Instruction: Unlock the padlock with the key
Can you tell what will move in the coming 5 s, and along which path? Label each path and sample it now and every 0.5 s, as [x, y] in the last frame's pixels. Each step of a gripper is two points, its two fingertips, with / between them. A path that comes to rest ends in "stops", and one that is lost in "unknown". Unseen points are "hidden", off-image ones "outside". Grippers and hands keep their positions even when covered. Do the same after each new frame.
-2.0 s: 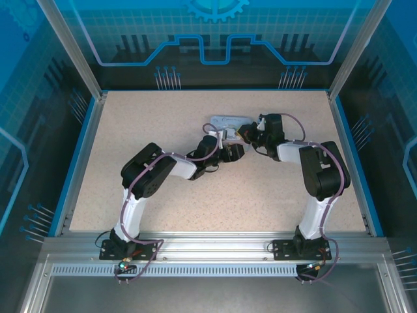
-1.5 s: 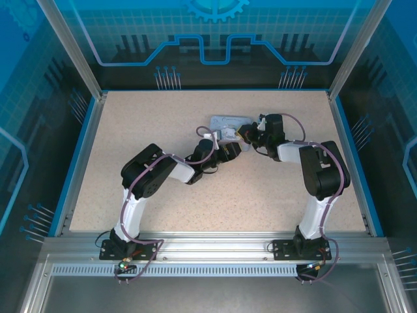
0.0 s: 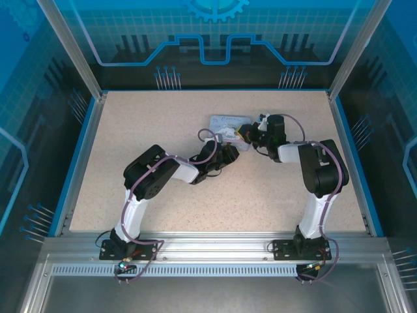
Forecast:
robot's left gripper: [233, 154]/[237, 152] [232, 153]/[236, 149] [233, 155]/[236, 151] [232, 155]/[235, 151] [234, 153]/[235, 152] [233, 156]/[233, 156] [227, 157]/[232, 154] [220, 158]/[229, 156] [208, 151]/[228, 150] [196, 136]/[218, 136] [197, 136]/[217, 133]

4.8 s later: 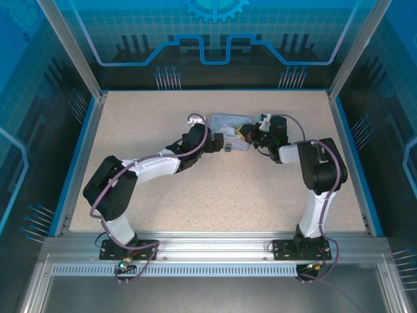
robot's left gripper: [195, 137]/[217, 136] [210, 146]/[227, 144] [220, 151]/[237, 154] [223, 153]/[239, 160] [223, 149]/[240, 156] [229, 148]/[245, 153] [230, 147]/[245, 148] [230, 148]/[241, 147] [231, 148]/[240, 146] [231, 148]/[239, 145] [230, 148]/[236, 145]

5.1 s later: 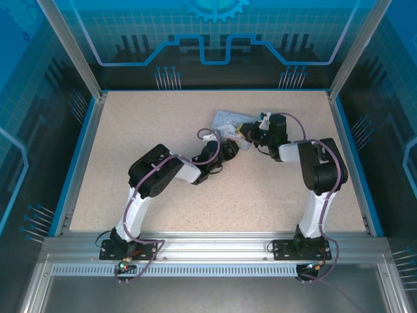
blue and pink tin box: [233, 130] [233, 130] [233, 131] [231, 134] [227, 138] stops
small key: [235, 132] [235, 132] [235, 133] [234, 135] [233, 143] [238, 152] [240, 160] [236, 161] [235, 158] [236, 155] [235, 153]
robot's left gripper: [230, 148]/[236, 145] [230, 148]/[234, 146] [231, 148]/[233, 147] [228, 150]/[230, 149] [225, 157]/[226, 156] [223, 159]/[224, 158] [222, 157]/[223, 156] [226, 149]/[226, 148] stops
robot's right gripper: [238, 130]/[238, 130] [238, 130]/[238, 130] [238, 130]/[238, 130] [237, 132]/[237, 132] [235, 138]/[235, 138] [241, 142]/[241, 142] [242, 163]/[242, 163] [239, 163]/[239, 163] [238, 159]/[238, 159] [240, 157]/[240, 157] [238, 153]/[238, 153]

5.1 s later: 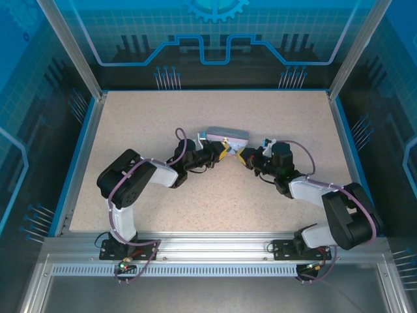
small key: [235, 153] [233, 152] [232, 152] [231, 152] [230, 151] [231, 150] [232, 150] [234, 155] [237, 161] [235, 161] [233, 157]
robot's right gripper: [238, 153]/[238, 153] [236, 152]/[236, 153] [235, 153]/[235, 153] [235, 153]/[235, 153] [232, 153]/[232, 153] [234, 152]/[234, 152] [234, 150]/[234, 150] [239, 156]/[239, 156] [239, 163]/[239, 163] [238, 162]/[238, 163] [236, 158]/[236, 158]

